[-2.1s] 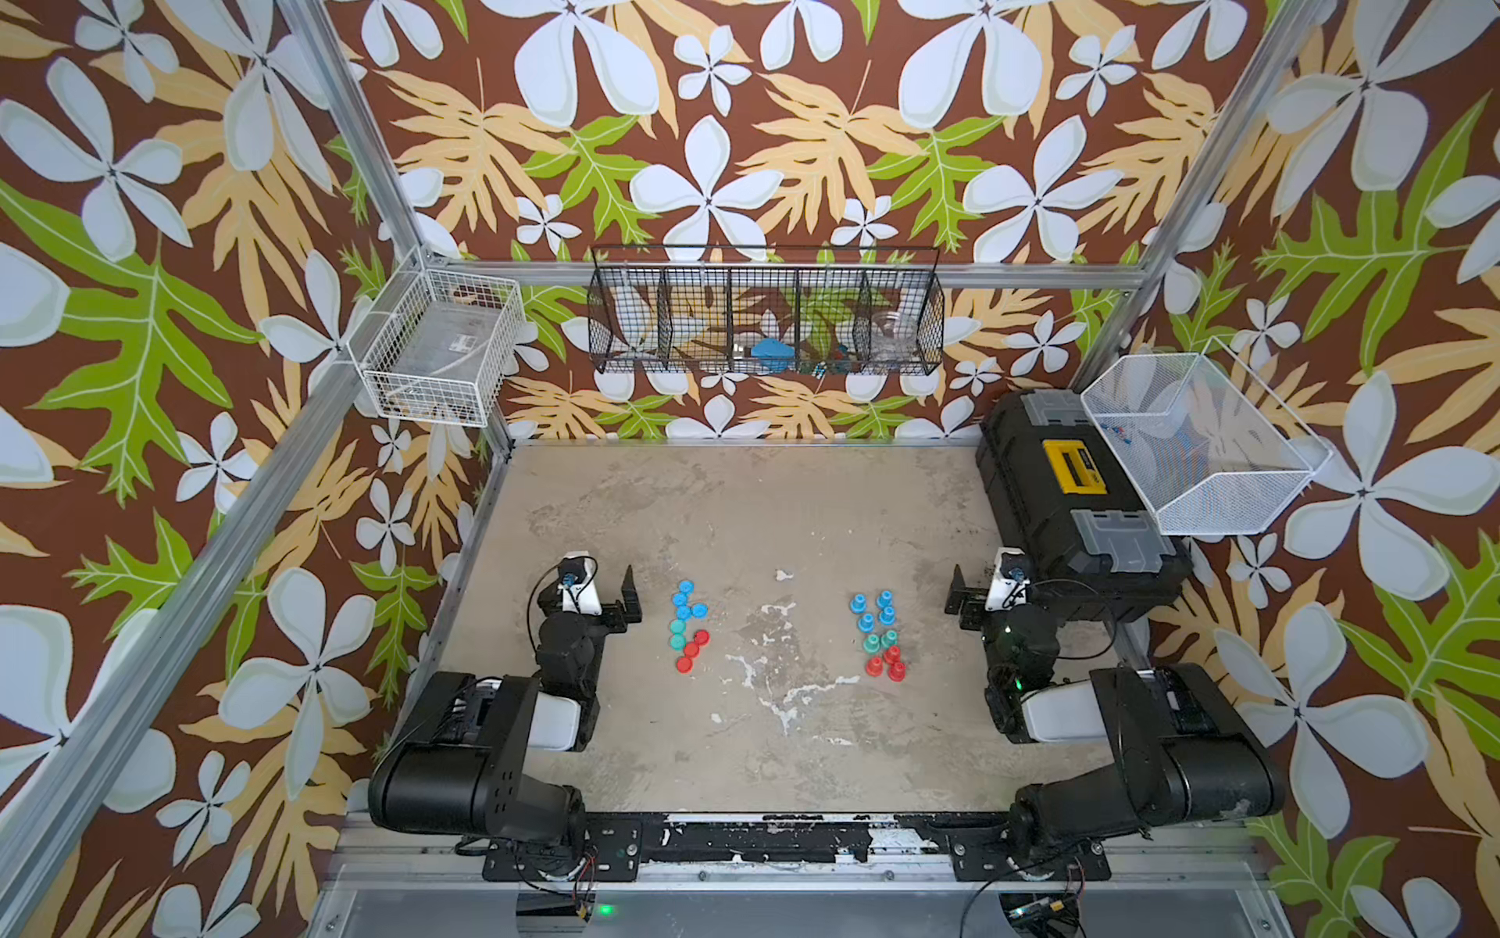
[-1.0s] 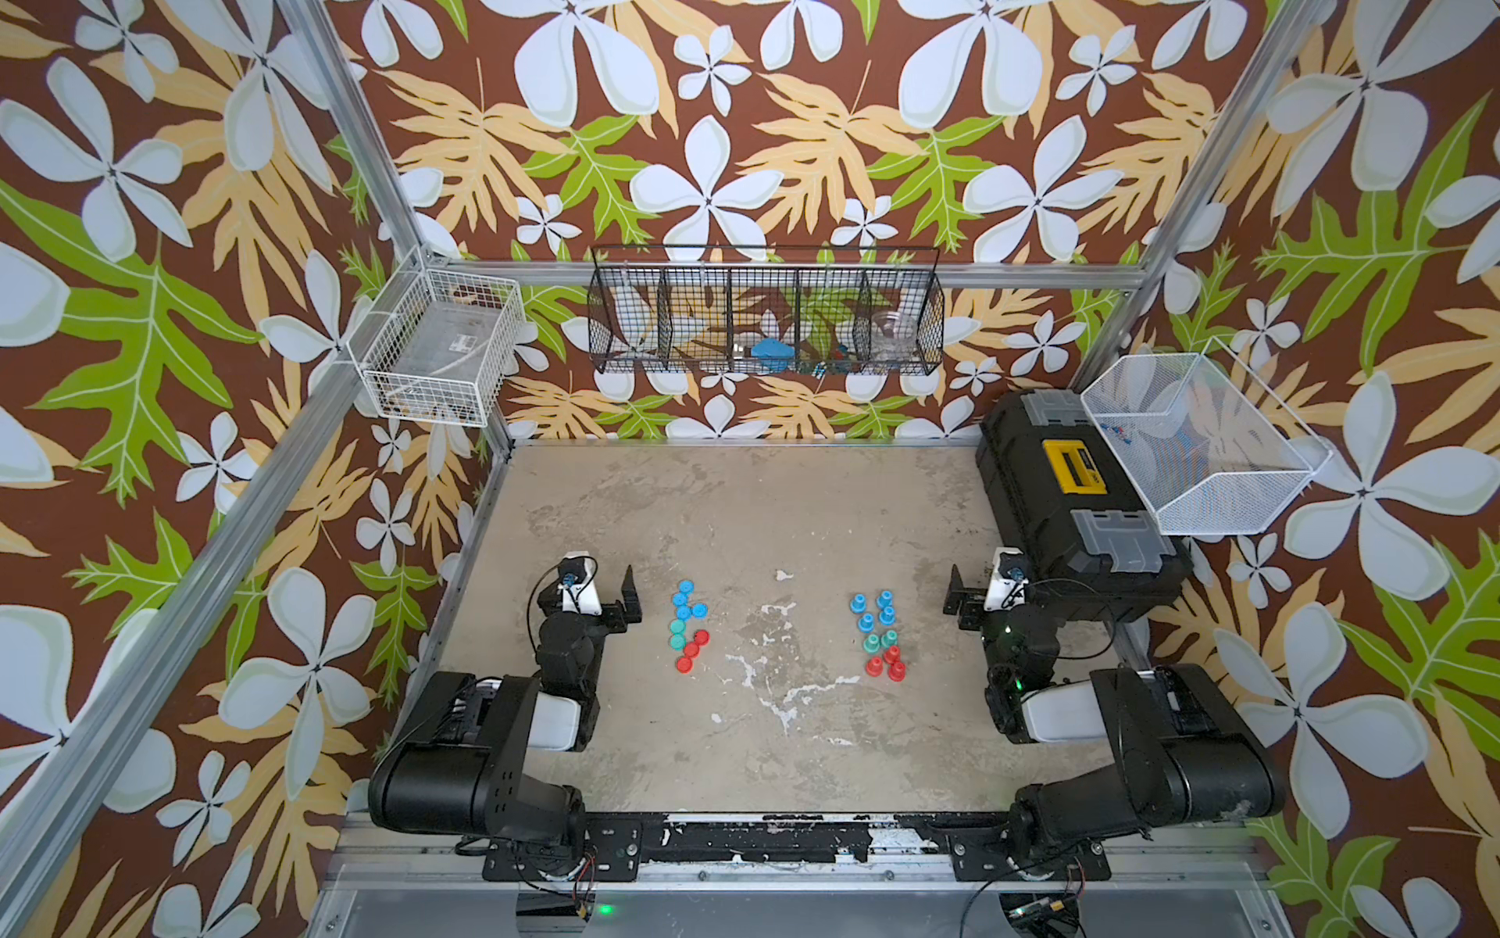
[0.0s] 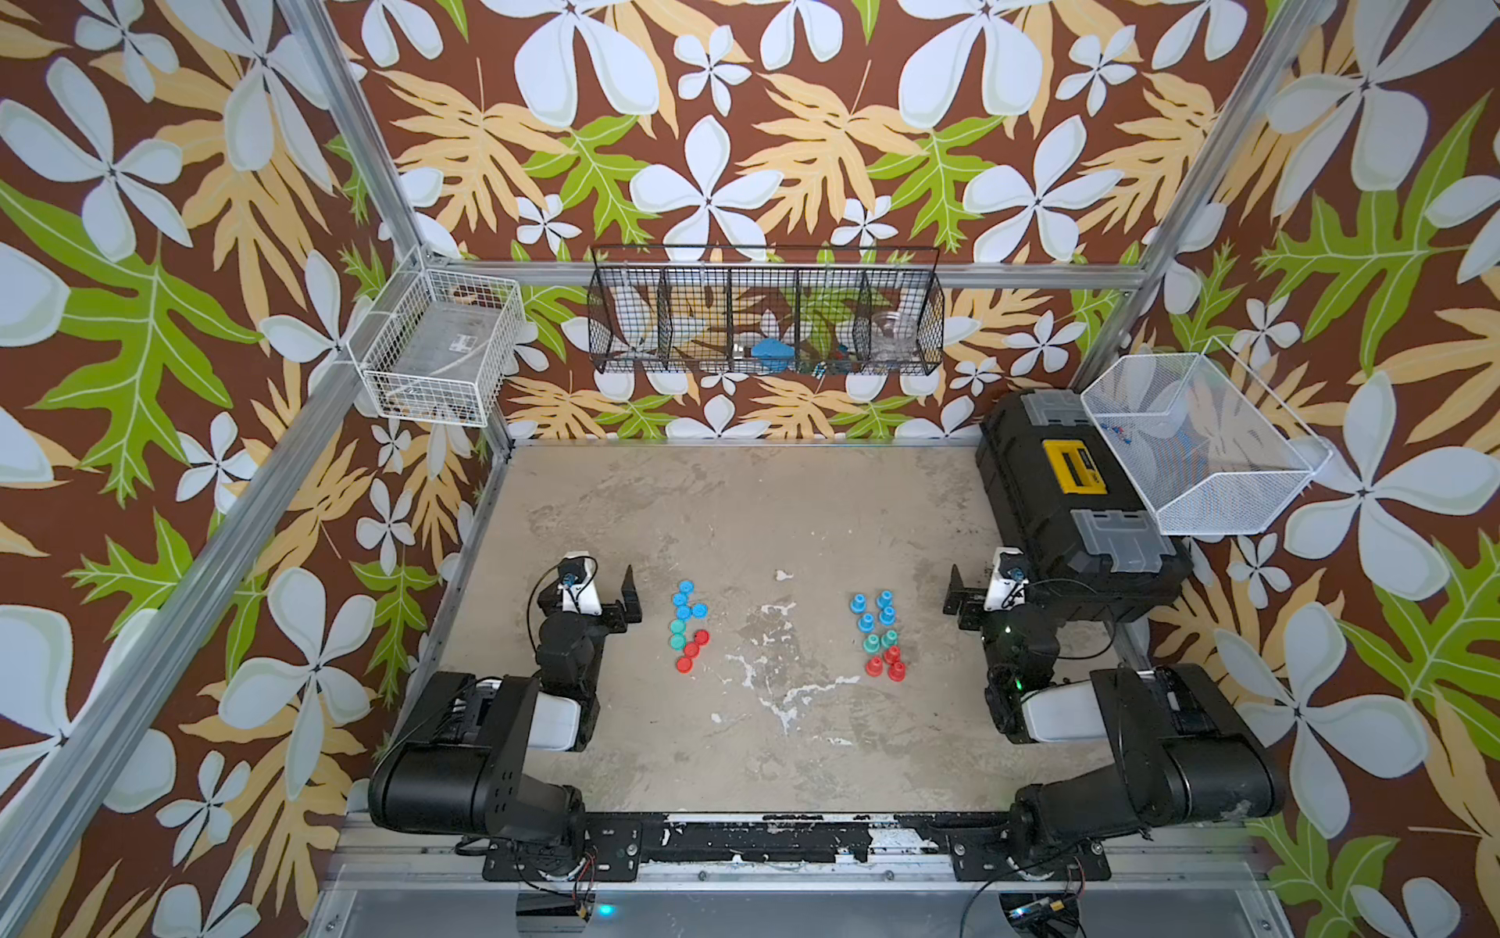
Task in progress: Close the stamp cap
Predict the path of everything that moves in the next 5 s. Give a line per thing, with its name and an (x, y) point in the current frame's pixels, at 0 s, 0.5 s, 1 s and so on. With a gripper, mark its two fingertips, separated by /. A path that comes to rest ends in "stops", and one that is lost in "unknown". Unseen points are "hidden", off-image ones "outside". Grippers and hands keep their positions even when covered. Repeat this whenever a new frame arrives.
robot's left gripper: (568, 572)/(627, 568) (568, 572)/(627, 568) (568, 572)/(627, 568) (568, 572)/(627, 568) (568, 572)/(627, 568) (568, 571)/(627, 567) (565, 540)/(627, 535) (562, 525)/(626, 519) (660, 544)/(715, 551) (710, 579)/(765, 589) (703, 595)/(753, 587)
robot's right gripper: (957, 568)/(1017, 571) (957, 568)/(1017, 571) (957, 568)/(1017, 571) (957, 568)/(1017, 571) (957, 568)/(1017, 571) (957, 568)/(1017, 571) (960, 557)/(1023, 563) (979, 528)/(1033, 540) (909, 542)/(964, 539) (894, 566)/(946, 560) (897, 576)/(936, 573)

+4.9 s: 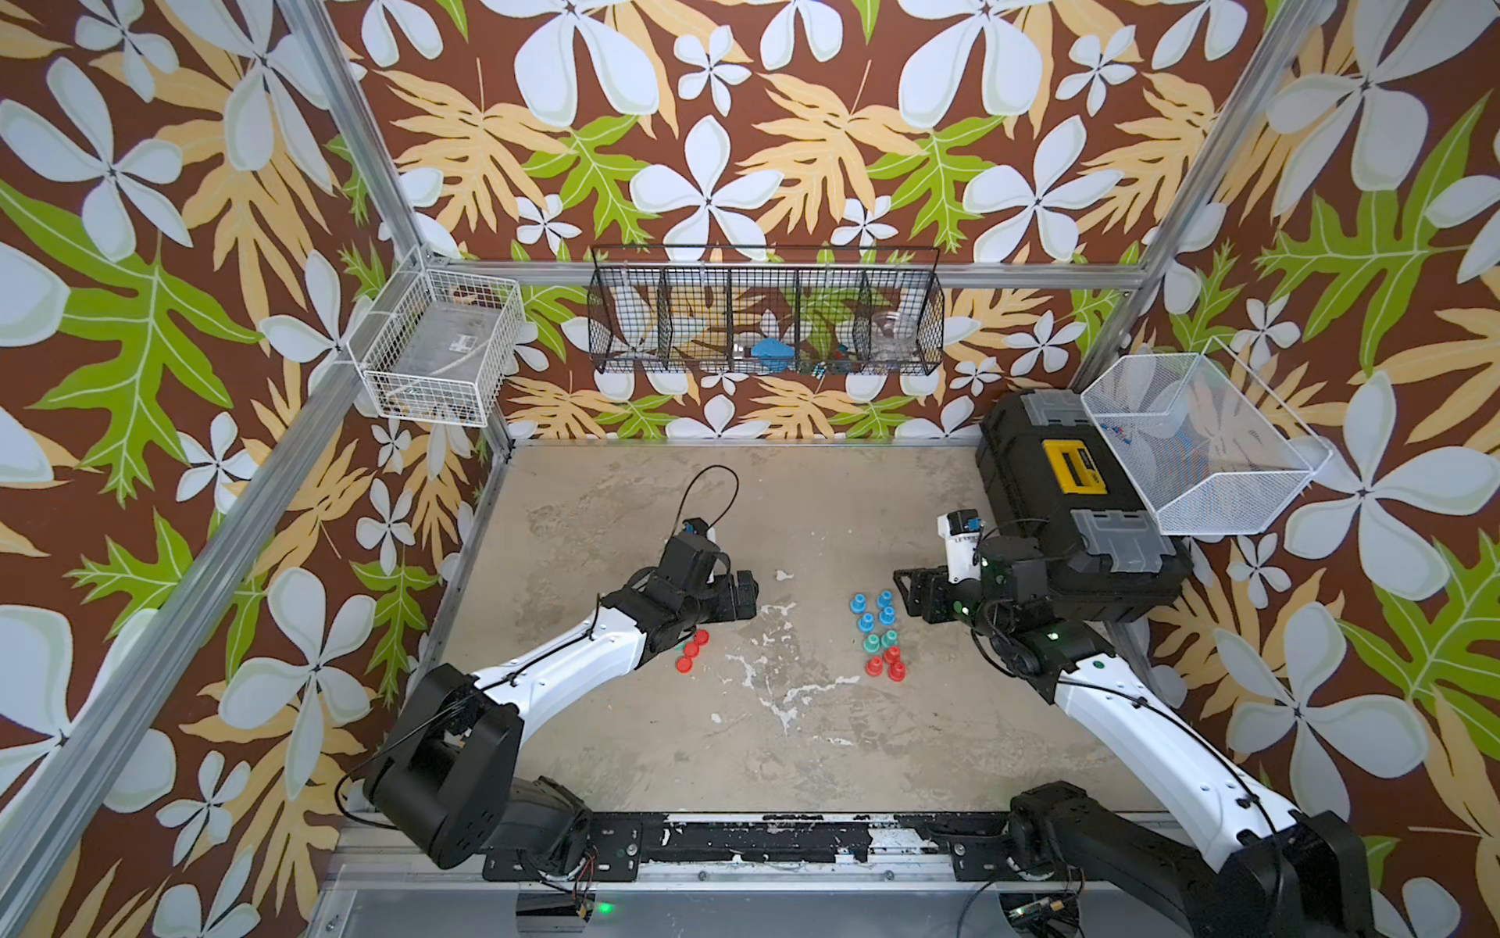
robot's left gripper: (705, 593)/(757, 588) (705, 604)/(746, 595) (703, 602)/(739, 594) (699, 608)/(732, 600) (707, 607)/(730, 602) (749, 605)/(767, 603) (787, 611)/(805, 610) (780, 612)/(809, 613) (753, 589)/(783, 590) (660, 597)/(694, 596) (628, 601)/(664, 599)
robot's right gripper: (895, 575)/(935, 572) (896, 579)/(936, 576) (899, 580)/(934, 578) (901, 581)/(933, 579) (902, 582)/(930, 580) (904, 579)/(932, 577) (906, 578)/(934, 576) (905, 576)/(935, 574) (877, 564)/(905, 559) (847, 580)/(872, 570) (847, 595)/(870, 586)

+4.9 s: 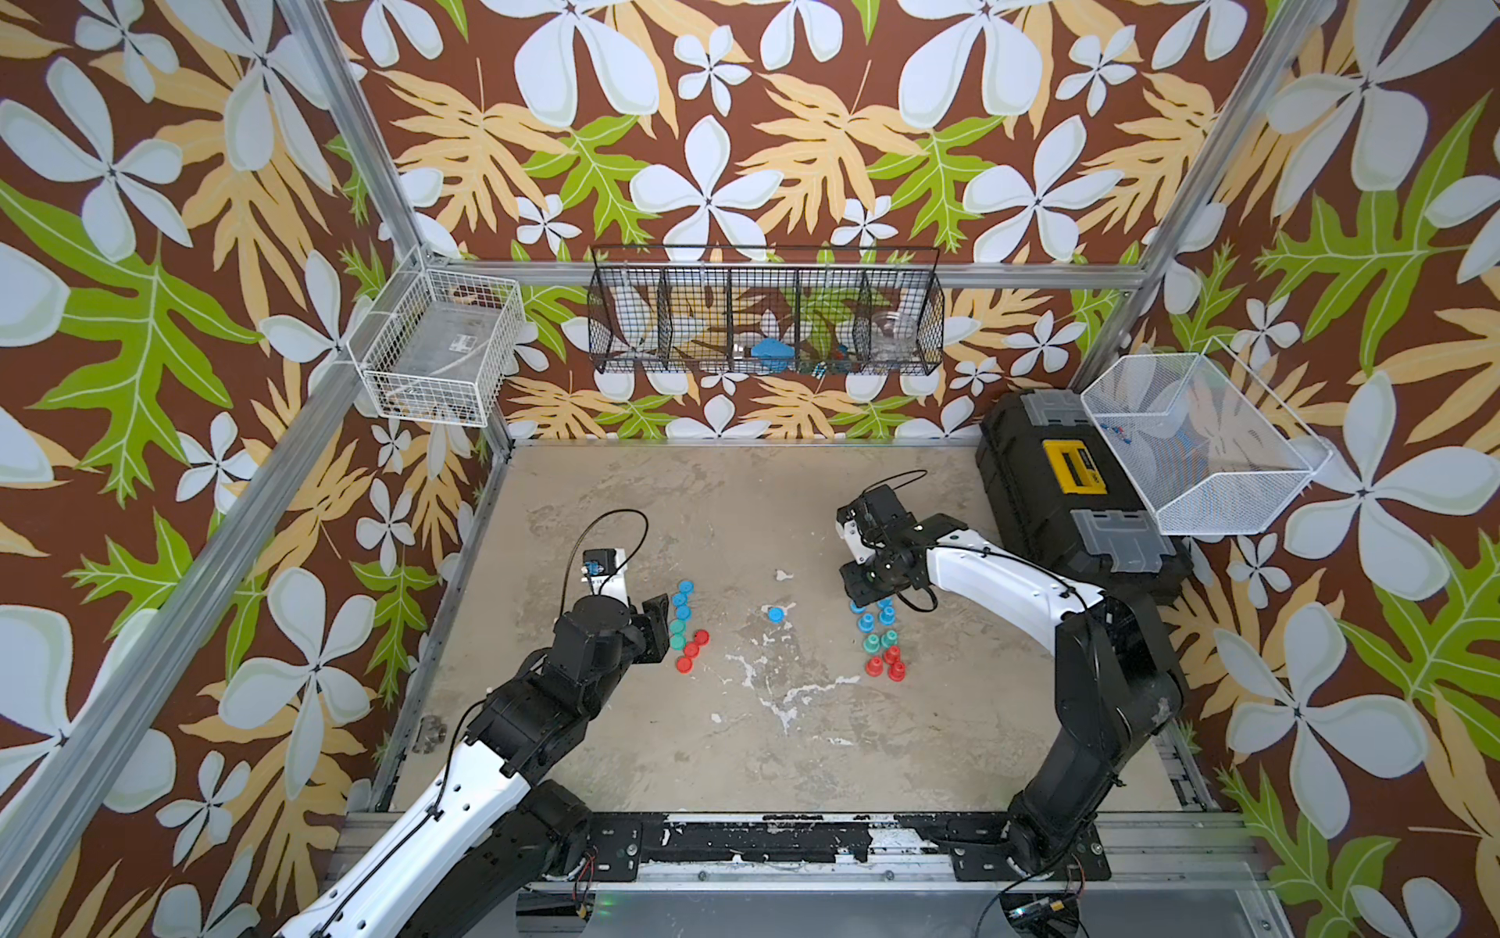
robot's right gripper: (847, 592)/(871, 582) (848, 598)/(868, 590) (851, 600)/(869, 593) (852, 602)/(861, 599) (827, 588)/(834, 585) (783, 595)/(790, 591) (769, 603)/(776, 599) stops

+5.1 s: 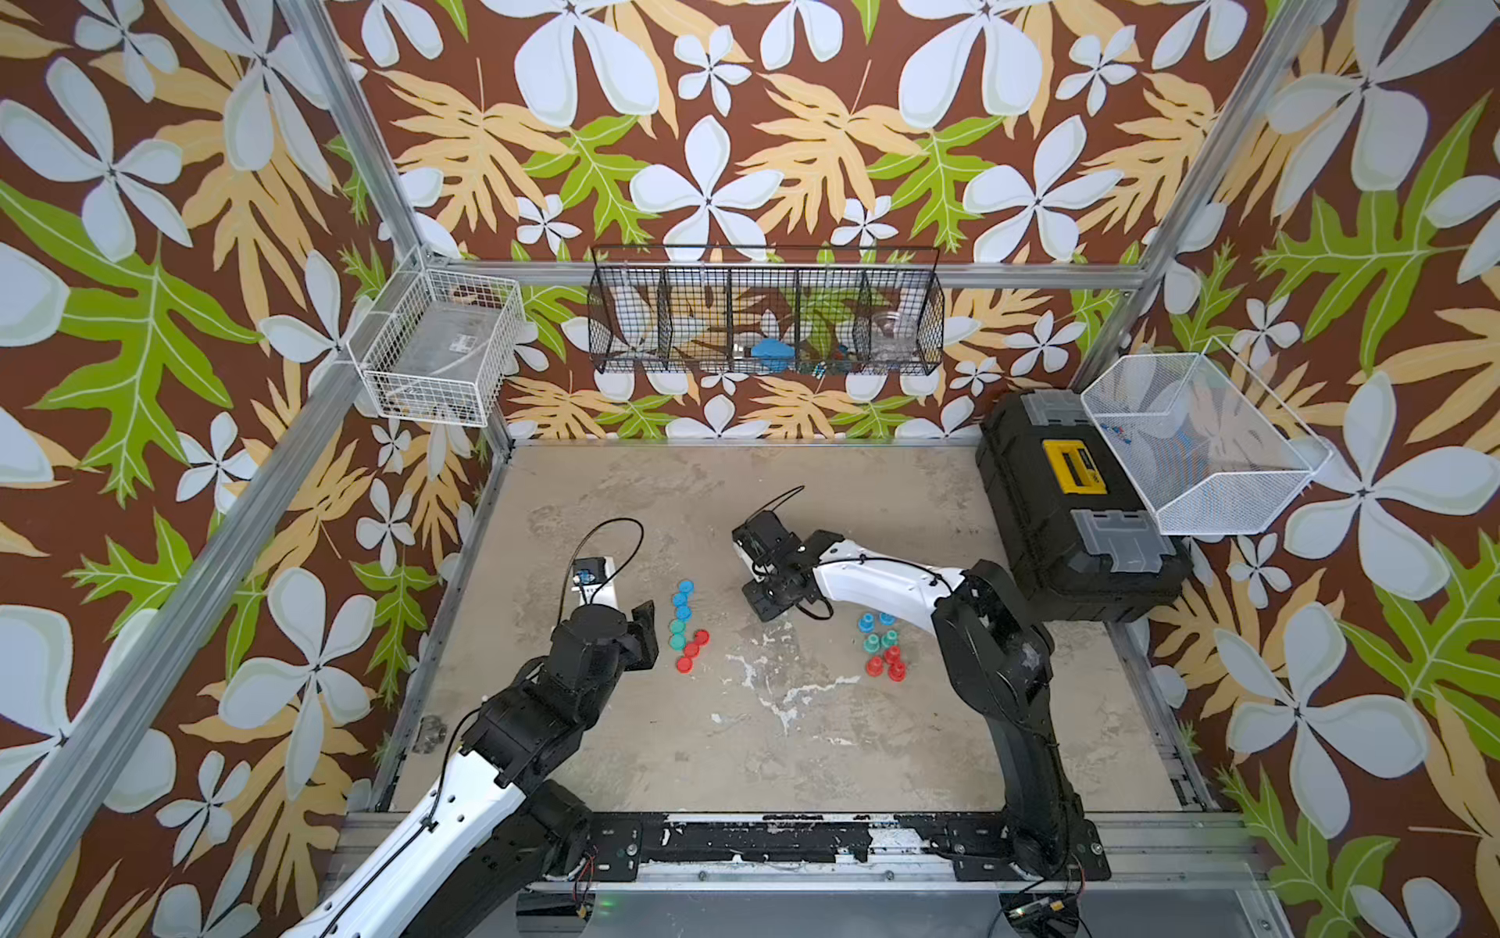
robot's left gripper: (616, 609)/(652, 605) (616, 609)/(652, 605) (615, 609)/(652, 605) (615, 609)/(652, 605) (616, 609)/(652, 605) (616, 609)/(652, 605) (615, 609)/(652, 605) (615, 609)/(652, 606) (616, 610)/(653, 606) (625, 611)/(661, 608) (667, 598)/(700, 593)
robot's right gripper: (765, 602)/(771, 598) (772, 570)/(779, 566) (776, 522)/(783, 519) (781, 516)/(788, 513) (779, 521)/(786, 518) (778, 524)/(785, 521) (774, 526)/(790, 520) (777, 506)/(796, 498) (837, 539)/(859, 528) (884, 582)/(916, 571) (925, 579)/(968, 572)

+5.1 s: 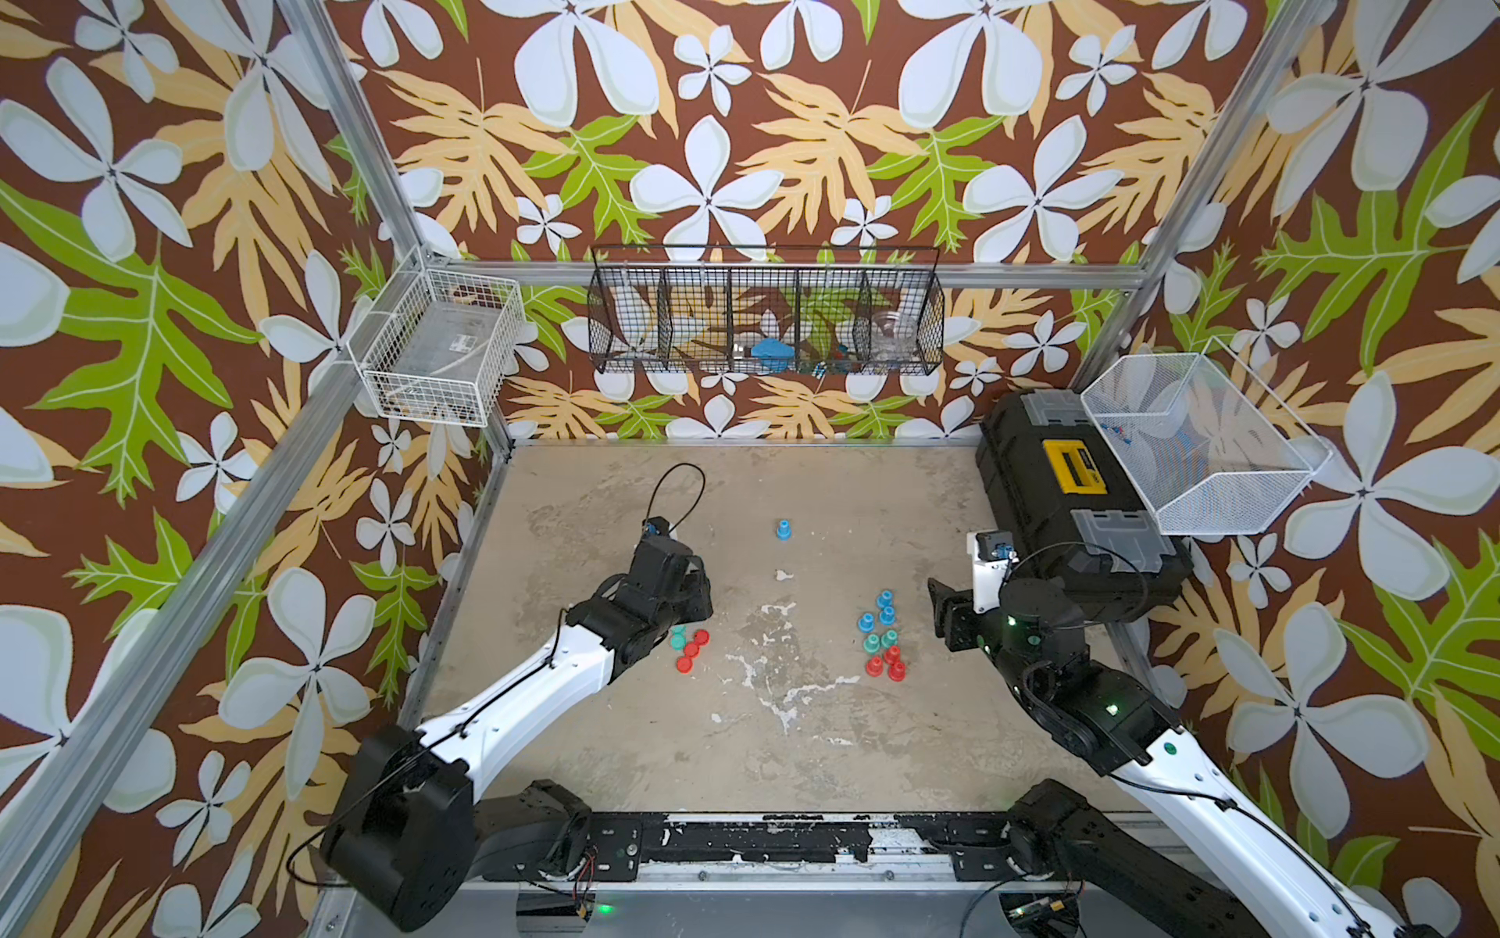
robot's left gripper: (675, 589)/(708, 584) (691, 578)/(720, 571) (690, 582)/(717, 575) (688, 585)/(715, 578) (689, 585)/(716, 578) (707, 589)/(733, 585) (766, 600)/(792, 600) (785, 614)/(811, 616) (777, 618)/(805, 620) (692, 573)/(722, 572) (639, 595)/(672, 594)
robot's right gripper: (929, 581)/(972, 575) (928, 590)/(969, 582) (925, 591)/(963, 584) (924, 592)/(961, 585) (923, 593)/(959, 586) (922, 593)/(958, 586) (923, 593)/(958, 586) (921, 594)/(955, 587) (911, 599)/(945, 591) (882, 600)/(914, 593) (858, 602)/(882, 594)

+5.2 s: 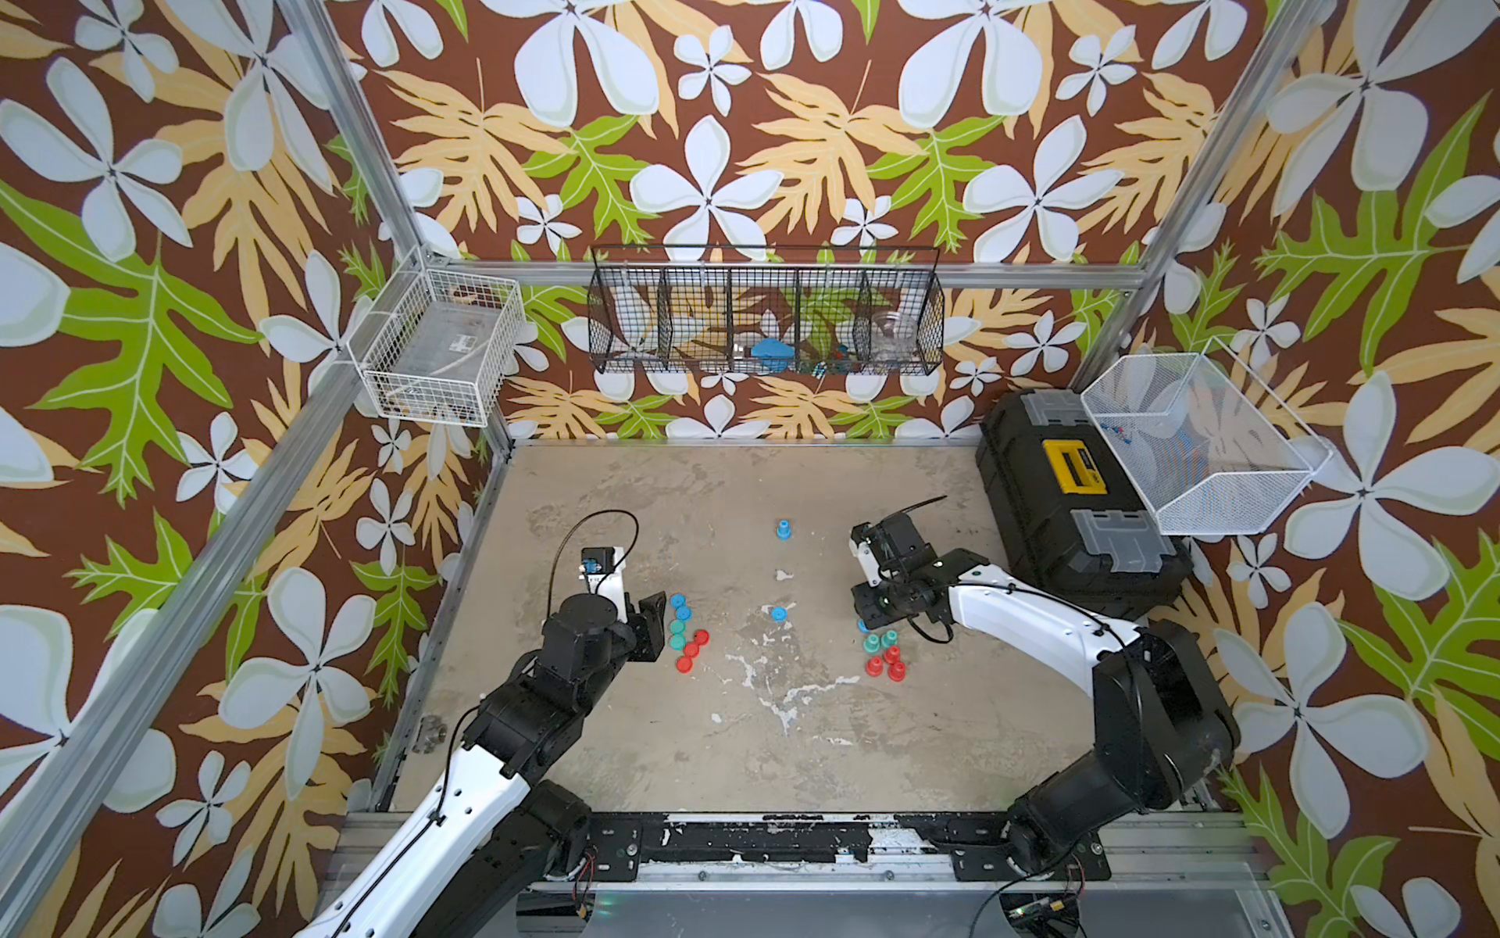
robot's right gripper: (857, 609)/(879, 601) (856, 619)/(877, 611) (856, 621)/(874, 614) (855, 623)/(871, 617) (859, 624)/(868, 620) (839, 602)/(847, 598) (786, 599)/(794, 594) (771, 595)/(779, 590) (764, 591)/(772, 586) (763, 591)/(771, 586) (772, 600)/(779, 595)

